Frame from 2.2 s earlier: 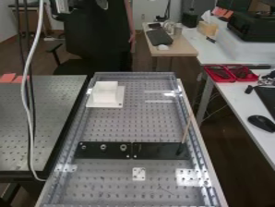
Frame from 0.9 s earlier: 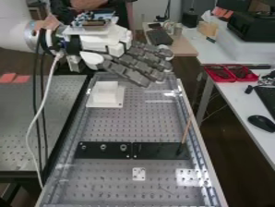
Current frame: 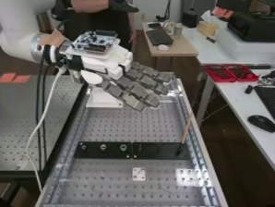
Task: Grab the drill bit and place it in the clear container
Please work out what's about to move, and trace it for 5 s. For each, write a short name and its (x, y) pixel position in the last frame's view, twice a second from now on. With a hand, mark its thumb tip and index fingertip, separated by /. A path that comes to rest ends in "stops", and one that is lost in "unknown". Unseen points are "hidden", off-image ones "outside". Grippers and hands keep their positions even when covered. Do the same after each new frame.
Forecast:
white and grey robot hand: (129, 87)/(170, 79) (129, 111)/(170, 111) (137, 125)/(168, 125) (146, 133)/(164, 131) (151, 136)/(166, 135) (155, 139)/(167, 137) (156, 139)/(167, 139) (158, 140)/(168, 140) (158, 141)/(169, 141) stops
human hand, in black glove on the left: (130, 12)/(139, 10) (132, 22)/(141, 21) (136, 27)/(145, 26) (140, 29)/(148, 29) (140, 32)/(148, 32) (140, 34)/(148, 33) (141, 35)/(148, 34) stops

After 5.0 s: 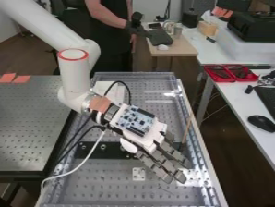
thin drill bit: hidden hidden hidden hidden hidden hidden (158, 76) hidden hidden hidden (153, 90)
white and grey robot hand: (159, 141)/(170, 141) (159, 141)/(167, 141) (159, 139)/(165, 139) (158, 122)/(164, 121) (156, 105)/(163, 103) (154, 83)/(162, 81) (155, 69)/(162, 67) (157, 71)/(163, 69) (157, 78)/(164, 76) (157, 82)/(167, 79) (157, 86)/(170, 81)
human hand, in black glove on the left: (142, 36)/(150, 36) (142, 36)/(149, 36) (143, 33)/(150, 33) (142, 23)/(149, 22) (141, 13)/(148, 11) (141, 7)/(147, 6) (140, 9)/(147, 8) (140, 15)/(147, 15) (140, 19)/(147, 19) stops

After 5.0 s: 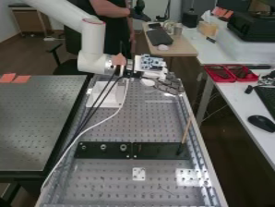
white and grey robot hand: (157, 86)/(170, 81) (153, 80)/(173, 71) (143, 62)/(168, 52) (133, 43)/(165, 34) (127, 31)/(166, 24) (127, 31)/(166, 24) (127, 31)/(166, 24) (126, 30)/(164, 22) (127, 30)/(166, 22) (126, 29)/(165, 21) (125, 28)/(164, 21)
human hand, in black glove on the left: (140, 19)/(149, 19) (138, 11)/(146, 10) outside outside outside outside outside outside outside outside outside

